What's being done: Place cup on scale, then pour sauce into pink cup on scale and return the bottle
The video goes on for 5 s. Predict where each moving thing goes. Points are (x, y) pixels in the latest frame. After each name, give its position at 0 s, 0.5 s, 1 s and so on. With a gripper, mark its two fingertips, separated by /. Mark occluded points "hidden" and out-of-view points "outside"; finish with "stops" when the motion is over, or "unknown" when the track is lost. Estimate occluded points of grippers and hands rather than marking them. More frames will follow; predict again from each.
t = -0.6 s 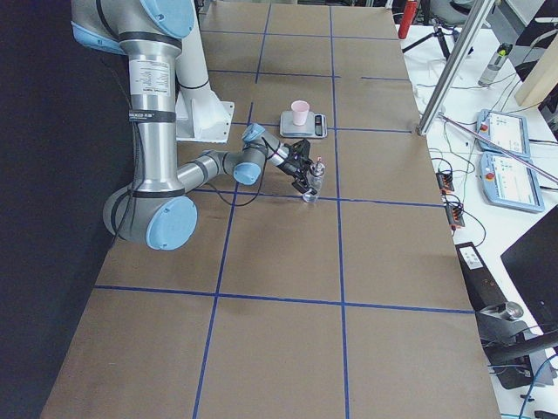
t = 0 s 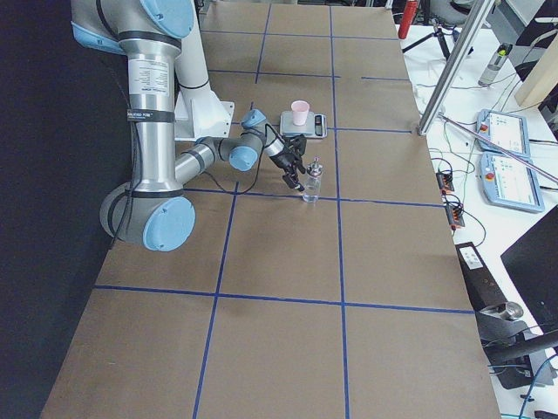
robot's right gripper: (306, 175)/(303, 191) (287, 172)/(286, 187) (266, 163)/(264, 177) (268, 150)/(267, 167) (287, 167)/(291, 188) (296, 225)/(305, 251) (298, 252)/(307, 282) (299, 260)/(307, 290) (297, 269)/(303, 301) (292, 275)/(297, 308) (294, 275)/(297, 308)

